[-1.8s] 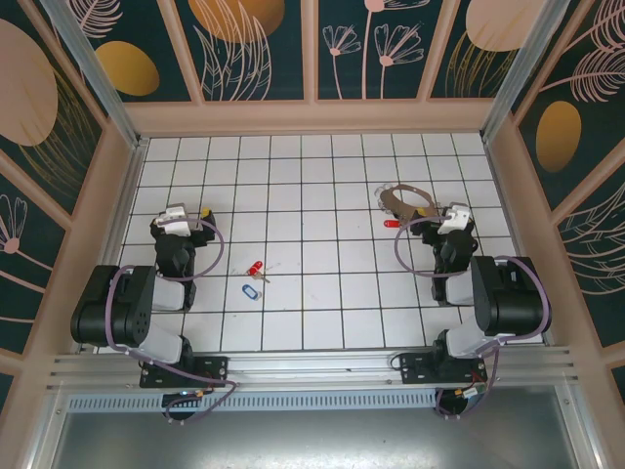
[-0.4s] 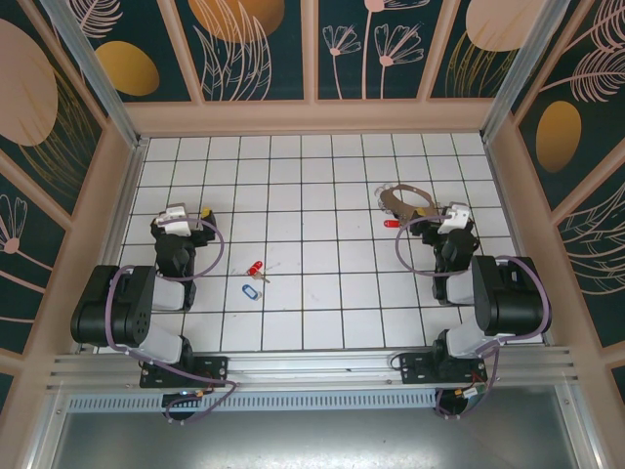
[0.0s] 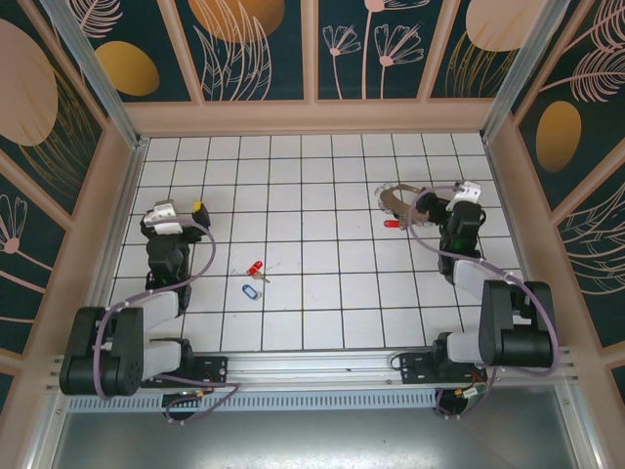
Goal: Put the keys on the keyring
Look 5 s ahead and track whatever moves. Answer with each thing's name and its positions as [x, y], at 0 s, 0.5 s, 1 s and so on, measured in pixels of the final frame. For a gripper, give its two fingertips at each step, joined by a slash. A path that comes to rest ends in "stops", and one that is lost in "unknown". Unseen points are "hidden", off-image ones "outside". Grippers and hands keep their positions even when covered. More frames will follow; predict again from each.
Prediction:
metal keyring plate with small rings: [407, 204] [407, 204] [407, 204] [406, 205] [404, 205] [400, 210] [383, 225] [367, 235] [368, 232] [368, 232] [361, 231]
key with red tag: [395, 225] [395, 225] [395, 225] [395, 225] [395, 226] [397, 233] [398, 246] [396, 250] [396, 250] [396, 250] [390, 249]
robot's left gripper: [158, 209]/[194, 202] [165, 190]/[195, 176] [187, 193]/[214, 183] [267, 183]/[288, 179] [283, 185]/[306, 182] [280, 186]/[303, 183] [271, 187]/[296, 184] [283, 192]/[302, 190] [320, 198]/[337, 197] [328, 211]/[343, 210] [335, 216]/[349, 215]
robot's right gripper: [430, 188]/[462, 198] [415, 194]/[435, 207] [402, 180]/[419, 192] [397, 173]/[413, 185] [386, 175]/[401, 185] [377, 184]/[393, 193] [346, 208]/[364, 214] [369, 203]/[386, 211] [389, 222]/[401, 232] [384, 225]/[395, 234] [381, 226]/[387, 232]

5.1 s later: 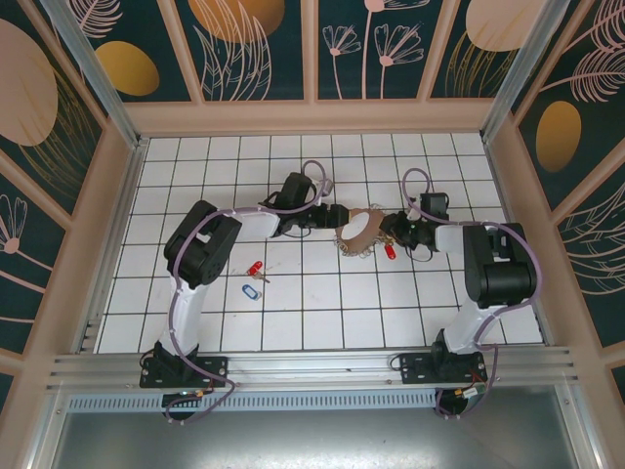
metal keyring plate with small rings: [359, 231] [356, 230] [352, 229] [350, 229] [351, 229] [352, 229] [353, 229] [353, 229] [348, 231] [344, 233] [342, 233]
key with red tag: [389, 248] [385, 245] [382, 242] [379, 240] [380, 241] [381, 243] [382, 244] [383, 244] [382, 244] [381, 243] [377, 243]
robot's left gripper: [335, 219]/[349, 218] [336, 222]/[350, 221] [335, 221]/[349, 220] [322, 215]/[340, 215] [326, 218]/[342, 218] stops
robot's right gripper: [380, 226]/[386, 231] [375, 224]/[380, 228] [369, 219]/[376, 223] [373, 215]/[381, 220] [375, 203]/[384, 208] [372, 214]/[382, 219] [382, 208]/[392, 213] [375, 205]/[384, 210] [366, 213]/[372, 216] [361, 219]/[366, 221] [361, 218]/[363, 219]

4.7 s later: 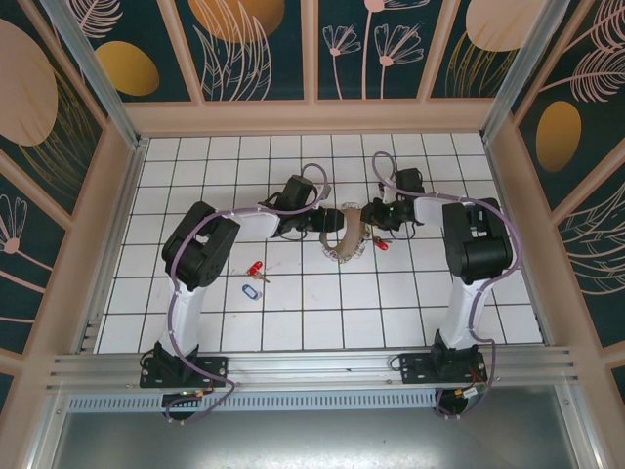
metal keyring plate with small rings: [344, 233] [341, 233] [338, 233] [336, 231] [336, 229] [333, 220] [314, 188] [302, 186] [262, 176] [222, 166] [214, 165]
key with red tag: [381, 243] [374, 243] [368, 242] [363, 241] [363, 240] [357, 234] [331, 207] [321, 207] [280, 192] [239, 176] [223, 179]
robot's left gripper: [327, 221]/[342, 222] [325, 220]/[340, 221] [304, 204]/[324, 203] [315, 213]/[330, 209] [317, 219]/[327, 216] [329, 209]/[329, 209] [301, 173]/[301, 173] [296, 174]/[296, 175] [254, 162]/[254, 162] [207, 154]/[208, 154] [202, 157]/[203, 157]
robot's right gripper: [360, 219]/[365, 221] [360, 218]/[362, 218] [361, 218]/[361, 218] [357, 217]/[358, 218] [357, 212]/[357, 212] [359, 212]/[361, 213] [393, 167]/[407, 169] [361, 205]/[372, 198] [322, 238]/[327, 230] [260, 264]/[264, 254] [245, 276]/[248, 266]

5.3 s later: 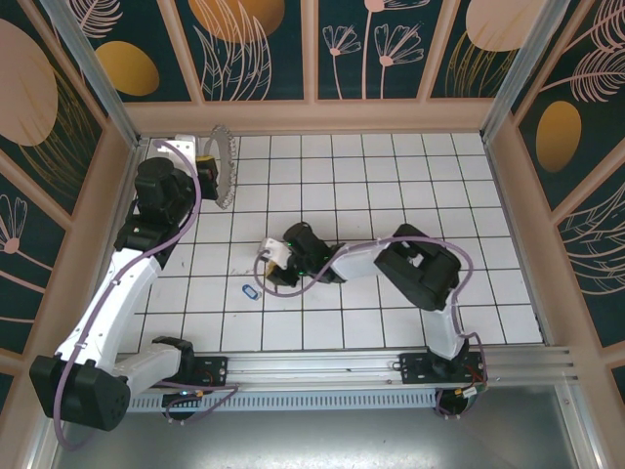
metal keyring plate with small rings: [222, 167] [251, 174] [266, 181] [292, 178] [297, 178] [295, 173] [293, 181] [291, 187] stops
key with red tag: [228, 178] [269, 193] [288, 197] [315, 199] [322, 196] [311, 192] [305, 200] [302, 207] stops
robot's left gripper: [210, 158]/[211, 158] [239, 163]/[240, 164] [254, 169]/[255, 169] [283, 165]/[283, 166] [284, 166]/[284, 167] [288, 160]/[289, 160] [287, 166]/[288, 167] stops
robot's right gripper: [268, 274]/[271, 267] [324, 268]/[329, 263] [323, 251]/[329, 246] [319, 227]/[324, 220] [319, 223]/[324, 216] [319, 224]/[325, 217] [305, 230]/[310, 224] [295, 223]/[298, 219] [291, 219]/[293, 216] stops

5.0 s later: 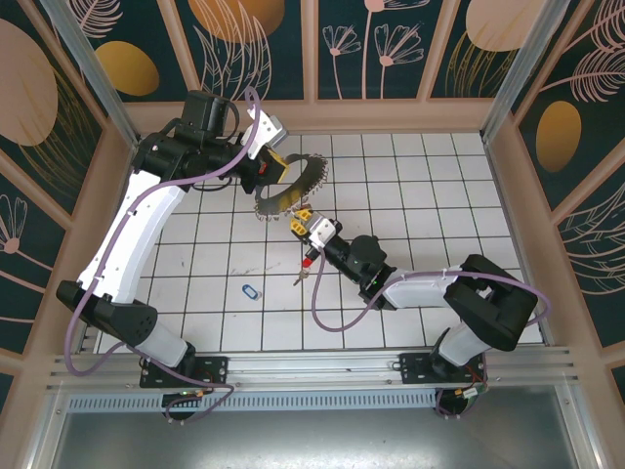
robot's right gripper: [293, 217]/[297, 213] [297, 220]/[301, 215] [292, 222]/[295, 218] [292, 217]/[296, 213] [294, 215]/[297, 212] [291, 213]/[295, 208] [288, 216]/[291, 212] [290, 211]/[294, 207] [289, 209]/[294, 204] [291, 207]/[292, 206] [303, 206]/[303, 206]

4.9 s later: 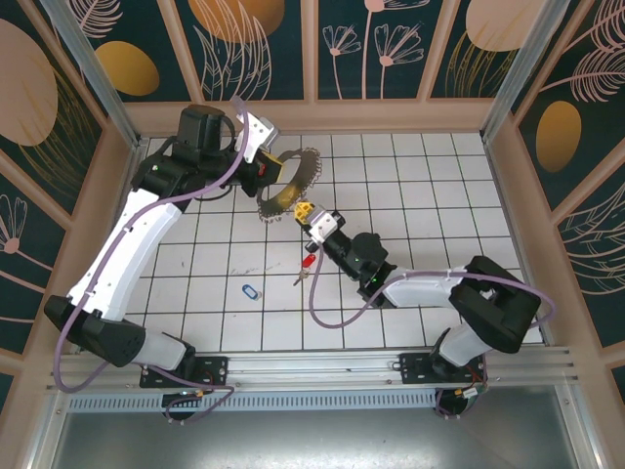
metal keyring plate with small rings: [289, 184] [316, 190] [331, 213] [351, 224] [341, 234] [341, 240] [341, 245] [339, 249] [333, 257] [330, 262] [328, 268]
key with red tag: [301, 206] [338, 211] [355, 233] [363, 229] [353, 240] [355, 246] [355, 248] [354, 248] [350, 256] [336, 265] [337, 269]
robot's left gripper: [282, 166]/[282, 167] [304, 172]/[305, 172] [310, 190]/[316, 188] [301, 198]/[309, 196] [313, 200]/[320, 202] [333, 223]/[339, 226] [333, 227]/[340, 233] [339, 230]/[344, 235] [320, 225]/[323, 234] [322, 235]/[324, 246] [325, 249]/[325, 261]
robot's right gripper: [298, 205]/[298, 205] [334, 208]/[334, 208] [351, 221]/[351, 221] [365, 216]/[365, 216] [351, 226]/[351, 226] [353, 237]/[353, 237] [358, 235]/[358, 235] [358, 227]/[358, 227] [344, 240]/[344, 239] [332, 256]/[332, 256] [335, 264]/[335, 264]

